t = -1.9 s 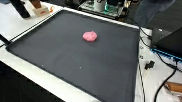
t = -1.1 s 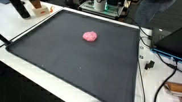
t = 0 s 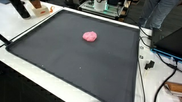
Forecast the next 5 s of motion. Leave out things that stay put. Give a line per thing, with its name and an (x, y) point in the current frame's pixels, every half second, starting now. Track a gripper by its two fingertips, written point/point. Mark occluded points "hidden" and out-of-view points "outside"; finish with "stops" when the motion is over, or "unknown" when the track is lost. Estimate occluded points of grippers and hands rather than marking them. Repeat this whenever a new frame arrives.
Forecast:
teal measuring spoon: hidden hidden hidden (94, 1) (96, 5) (98, 16) (100, 25) (100, 25) (101, 28) (101, 31) (99, 32)
gripper: outside outside outside outside outside (91, 11)/(95, 6) (92, 21)/(95, 17) (92, 21)/(95, 17) (93, 25)/(97, 20) (93, 28)/(97, 23) (91, 28)/(95, 23)

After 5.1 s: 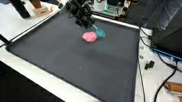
teal measuring spoon: (99, 32) (96, 32) (93, 33) (92, 33) (92, 34) (91, 33) (87, 29) (83, 23) (82, 22) (79, 24) (79, 24)
gripper: (91, 28)/(95, 23) (88, 28)/(93, 23) (85, 27)/(90, 23) (85, 26)/(92, 23) (88, 26)/(95, 25) (88, 25)/(95, 25) (85, 20)/(93, 21) (84, 11)/(91, 16) (86, 14)/(91, 20) (82, 19)/(86, 25) (83, 20)/(86, 26)

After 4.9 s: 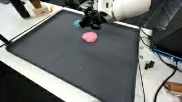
teal measuring spoon: (78, 24) (78, 24) (77, 25) (75, 25) (73, 26) (72, 27) (73, 28) (81, 26) (88, 22) (92, 21) (94, 19)
gripper: (83, 19)/(86, 26) (82, 22)/(85, 28) (80, 23)/(83, 29) (78, 23)/(81, 29) (76, 23)/(79, 29) (73, 23)/(77, 29) (74, 22)/(80, 27) (79, 18)/(86, 22) (85, 14)/(93, 15) (90, 10)/(98, 10) (90, 9)/(98, 9)

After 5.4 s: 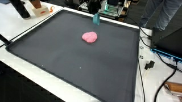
teal measuring spoon: (96, 18) (95, 19) (95, 19) (91, 25) (89, 29) (88, 32) stops
gripper: (91, 9)/(99, 9) (87, 7)/(94, 3) (85, 14)/(90, 9) (82, 21)/(86, 17) (79, 27)/(83, 23) (80, 29)/(84, 25) (80, 30)/(83, 26) stops

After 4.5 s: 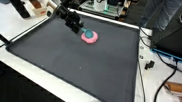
teal measuring spoon: (88, 33) (88, 33) (89, 33) (90, 30) (90, 23) (90, 16) (89, 13) (86, 13) (78, 15) (76, 21) (77, 24)
gripper: (80, 30)/(83, 27) (80, 30)/(83, 27) (81, 29)/(84, 27) (82, 27)/(85, 23) (81, 18)/(85, 14) (81, 7)/(87, 4) (82, 3)/(90, 2) (79, 3)/(87, 3) (70, 7)/(76, 6) (68, 15)/(72, 13) (69, 19)/(72, 17)

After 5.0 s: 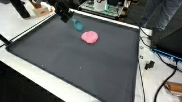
teal measuring spoon: (77, 24) (80, 23) (81, 24) (82, 25) (81, 25) (81, 26) (80, 26) (80, 27) (79, 28) (77, 30) (77, 28)
gripper: (69, 19)/(72, 17) (72, 19)/(74, 16) (73, 20)/(75, 17) (75, 23)/(76, 19) (75, 24)/(76, 20) (73, 24)/(75, 20) (72, 23)/(74, 20) (71, 23)/(74, 21) (71, 23)/(75, 22) (71, 24)/(76, 25) (72, 19)/(78, 22)

